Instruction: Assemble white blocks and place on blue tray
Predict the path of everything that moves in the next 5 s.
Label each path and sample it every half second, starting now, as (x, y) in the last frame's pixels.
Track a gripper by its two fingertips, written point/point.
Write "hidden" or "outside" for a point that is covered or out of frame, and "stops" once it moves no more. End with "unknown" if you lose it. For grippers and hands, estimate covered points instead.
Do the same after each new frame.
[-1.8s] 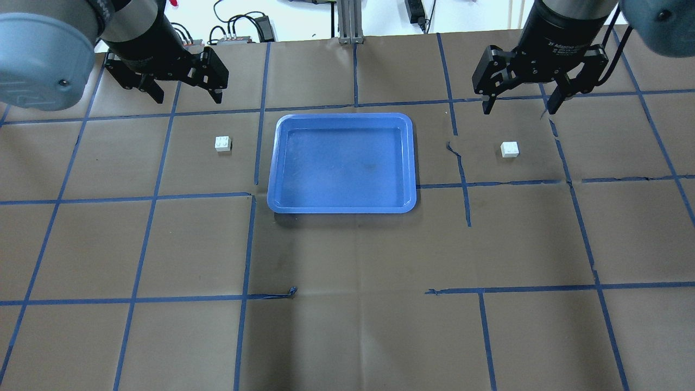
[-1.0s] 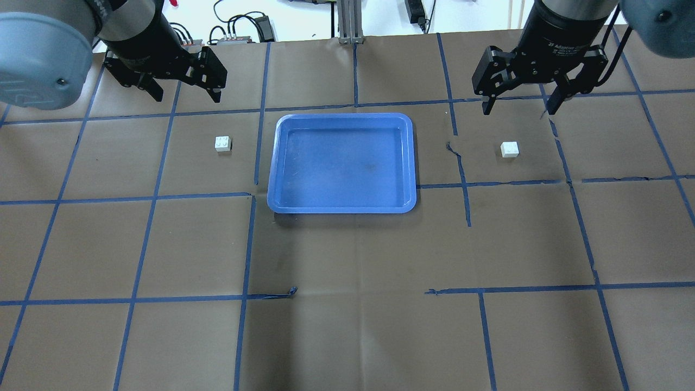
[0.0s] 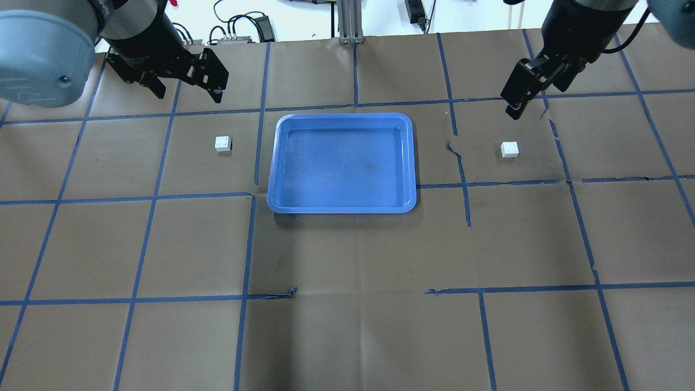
robot's left gripper: (166, 94)/(218, 98) (168, 94)/(218, 100) (167, 94)/(218, 100) (163, 87)/(214, 94) (164, 91)/(214, 98) (172, 88)/(213, 107) (183, 90)/(210, 115) (188, 87)/(213, 110) (201, 99)/(228, 117) (215, 127)/(242, 138) (206, 138)/(234, 147)
robot's right gripper: (514, 115)/(557, 89) (568, 116)/(589, 79) (605, 111)/(596, 67) (603, 117)/(582, 78) (584, 128)/(564, 93) (558, 136)/(544, 103) (528, 148)/(522, 116) (517, 163)/(513, 130) (514, 169)/(509, 138) (511, 161)/(508, 141) (511, 155)/(509, 142)

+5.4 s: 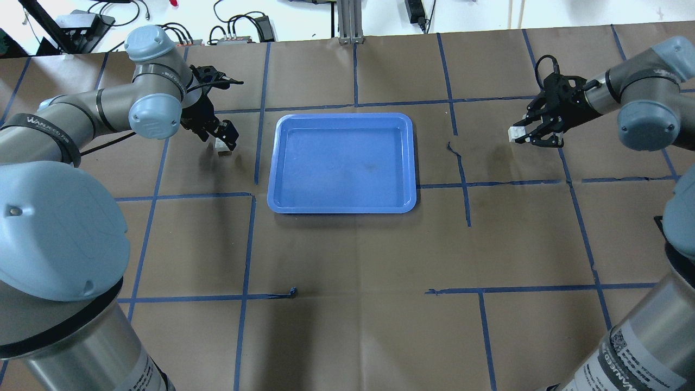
white block: (223, 144) (220, 141) (235, 128) (274, 131) (315, 154) (336, 173) (343, 180) stops
white block: (517, 135) (520, 117) (513, 110) (506, 110) (503, 114) (503, 116) (502, 118) (500, 120) (485, 129) (469, 137) (425, 151)
robot's left gripper: (207, 138)/(233, 146) (215, 142)/(227, 145) (219, 130)/(231, 135) (270, 128)/(275, 139) (318, 150)/(318, 163) (332, 165)/(332, 177) (346, 175)/(345, 189) (345, 151)/(344, 184) (311, 124)/(313, 160) (273, 107)/(282, 146) (223, 92)/(256, 124)
robot's right gripper: (518, 140)/(516, 127) (524, 122)/(522, 109) (512, 119)/(508, 105) (507, 118)/(502, 102) (504, 123)/(500, 108) (504, 124)/(500, 109) (503, 128)/(500, 113) (501, 130)/(498, 115) (495, 138)/(492, 123) (469, 146)/(467, 131) (423, 161)/(423, 145)

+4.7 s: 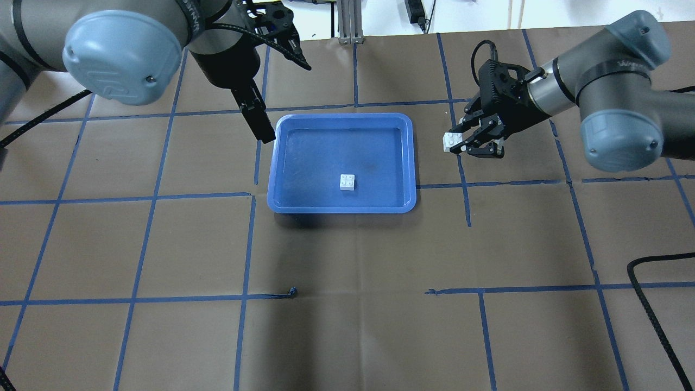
white block: (453, 142) (407, 157) (387, 167) (379, 171) (371, 175) (365, 177) (363, 178) stops
robot's left gripper: (254, 100)/(271, 138) (200, 89)/(241, 117) (160, 88)/(214, 101) (156, 85)/(212, 95) (155, 83)/(212, 84) stops
robot's right gripper: (452, 151)/(451, 135) (408, 165)/(407, 150) (386, 174)/(386, 160) (377, 178)/(378, 164) (370, 183)/(371, 170) (365, 184)/(365, 171) (363, 184)/(364, 171) (362, 185)/(363, 172) (362, 187)/(363, 174) stops

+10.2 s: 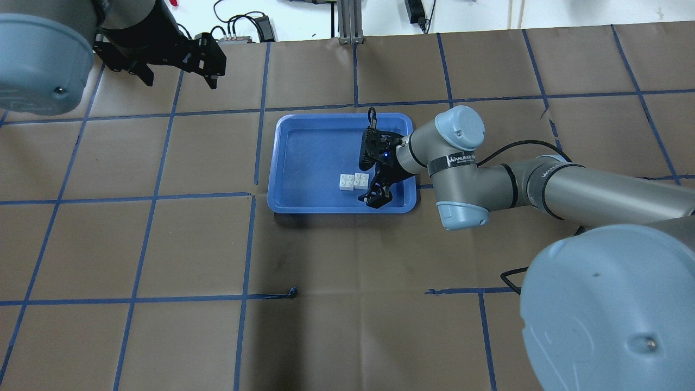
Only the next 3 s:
robot's right gripper: (361, 198)/(366, 164) (362, 196)/(367, 162) (371, 186)/(377, 153) (397, 164)/(406, 131) (431, 144)/(456, 116) (473, 121)/(521, 112) (495, 103)/(555, 106)

